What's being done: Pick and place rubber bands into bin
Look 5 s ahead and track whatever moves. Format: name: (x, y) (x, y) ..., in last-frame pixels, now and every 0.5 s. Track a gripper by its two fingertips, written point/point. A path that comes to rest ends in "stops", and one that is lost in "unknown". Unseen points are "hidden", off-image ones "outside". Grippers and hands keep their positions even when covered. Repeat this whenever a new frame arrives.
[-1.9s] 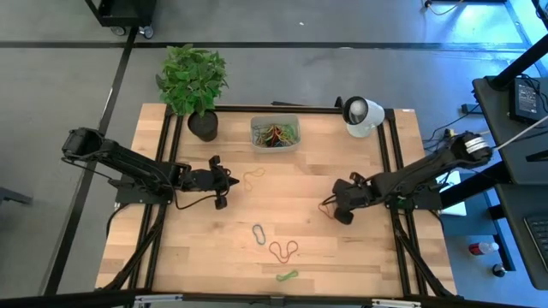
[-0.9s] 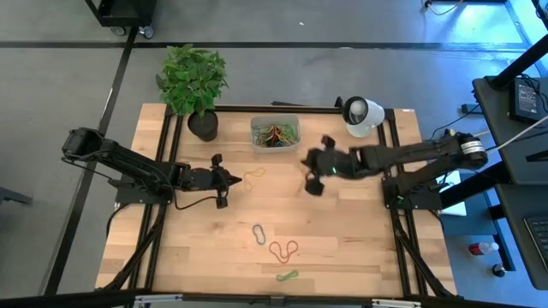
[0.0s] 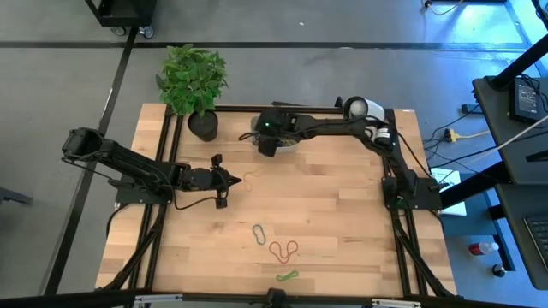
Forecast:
yellow rubber band: (253, 178) (253, 178) (253, 178) (253, 178) (253, 178) (253, 178) hidden (251, 191) stops
robot's left gripper: (242, 180)/(242, 180) (242, 180)/(242, 181) (242, 182)/(242, 182) (251, 183)/(251, 183) (247, 170)/(249, 175) (247, 175)/(247, 175) (263, 175)/(263, 175) (281, 146)/(281, 146) (253, 162)/(254, 164) (255, 166)/(257, 170) (262, 163)/(264, 167)
robot's right gripper: (263, 131)/(264, 130) (268, 134)/(270, 128) (284, 145)/(285, 142) (309, 196)/(309, 195) (316, 195)/(316, 195) stops

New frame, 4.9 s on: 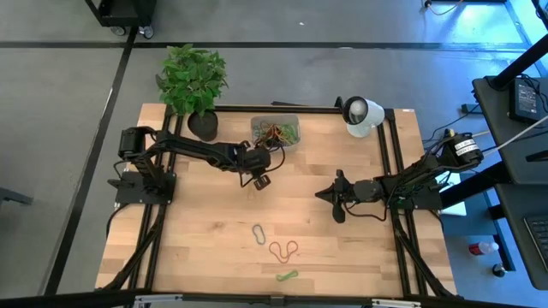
yellow rubber band: (251, 191) (251, 191) hidden hidden hidden hidden hidden hidden hidden (283, 135) (283, 135)
robot's left gripper: (262, 164)/(264, 168) (264, 172)/(266, 176) (265, 175)/(265, 175) (275, 164)/(275, 164) (287, 117)/(287, 117) (288, 122)/(288, 122) (285, 131)/(286, 133) (279, 125)/(282, 131) (268, 167)/(269, 173) (247, 195)/(247, 195) (243, 191)/(243, 191)
robot's right gripper: (316, 196)/(316, 195) (316, 196)/(316, 195) (316, 196)/(316, 195) (316, 196)/(316, 195) (316, 196)/(316, 195) (316, 196)/(316, 195) (316, 196)/(316, 195) (316, 196)/(316, 195) (316, 196)/(316, 195) (308, 199)/(308, 198) (275, 211)/(276, 205)

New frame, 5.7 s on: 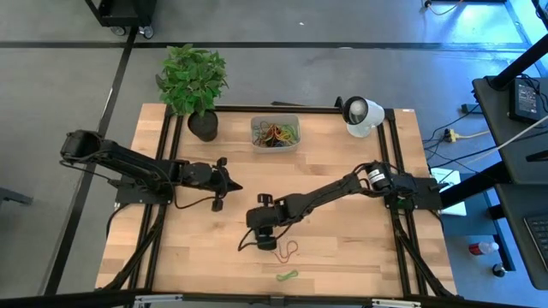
robot's left gripper: (243, 188)/(243, 188) (243, 188)/(243, 188) (243, 188)/(243, 188) (244, 188)/(244, 188) (244, 187)/(244, 187) (244, 185)/(244, 185) (244, 184)/(244, 184) (247, 188)/(247, 188) (268, 210)/(268, 210) (278, 235)/(277, 237) (278, 244)/(276, 249)
robot's right gripper: (255, 228)/(255, 222) (261, 224)/(261, 224) (284, 193)/(284, 193) (295, 136)/(295, 136) (291, 119)/(292, 119) (290, 124)/(293, 120) (299, 126)/(301, 123) (319, 161)/(319, 161) (322, 189)/(322, 189) (320, 197)/(320, 197) (318, 199)/(318, 199)

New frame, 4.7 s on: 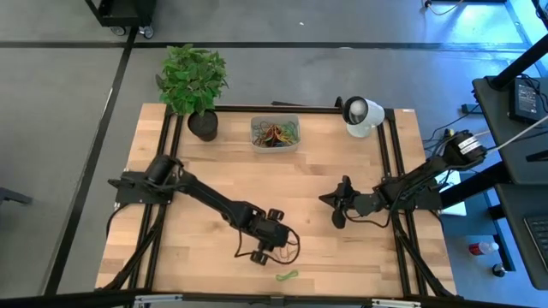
large red rubber band: (283, 252) (283, 252) (283, 250) (283, 246) (285, 242) (284, 242) (284, 241) (282, 208) (276, 151) (268, 136) (268, 139)
robot's left gripper: (279, 241)/(278, 245) (279, 245)/(277, 249) (276, 244)/(276, 244) (274, 233)/(274, 233) (275, 196)/(275, 196) (273, 223)/(272, 227) (273, 231)/(273, 231) (275, 201)/(275, 201) (267, 128)/(267, 128) (268, 124)/(268, 125) (266, 135)/(267, 139)

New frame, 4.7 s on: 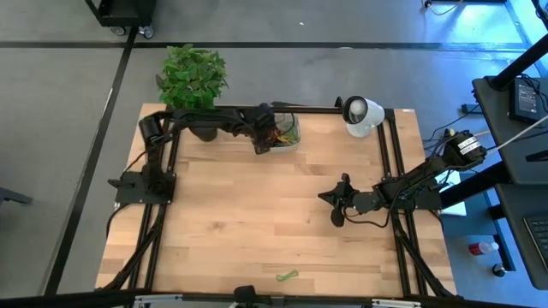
robot's left gripper: (266, 133)/(266, 133) (267, 130)/(269, 136) (261, 149)/(262, 154) (243, 178)/(243, 178) (242, 185)/(242, 185) (242, 190)/(242, 190) stops
robot's right gripper: (318, 196)/(318, 196) (318, 196)/(319, 196) (319, 196)/(319, 196) (319, 196)/(319, 196) (307, 207)/(307, 207) (292, 245)/(291, 243) (295, 269)/(293, 262) (293, 275)/(292, 268) (300, 255)/(300, 255) (309, 199)/(309, 199) (291, 134)/(291, 134)

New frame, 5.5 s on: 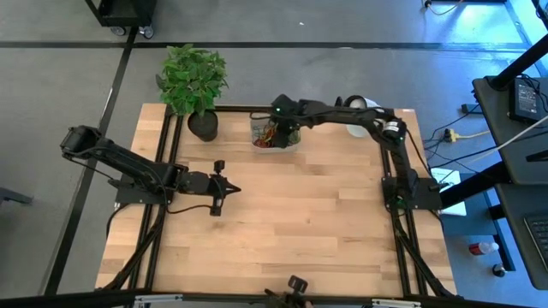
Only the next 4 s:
robot's left gripper: (241, 190)/(241, 190) (241, 190)/(241, 190) (241, 189)/(241, 189) (246, 188)/(246, 188) (241, 172)/(241, 172) (224, 173)/(224, 173) (217, 173)/(217, 173) stops
robot's right gripper: (279, 129)/(280, 127) (283, 130)/(287, 124) (298, 137)/(299, 135) (308, 163)/(309, 163) (312, 172)/(312, 172) (309, 174)/(309, 173) (310, 175)/(310, 174) (313, 179)/(313, 179) (320, 183)/(320, 183)

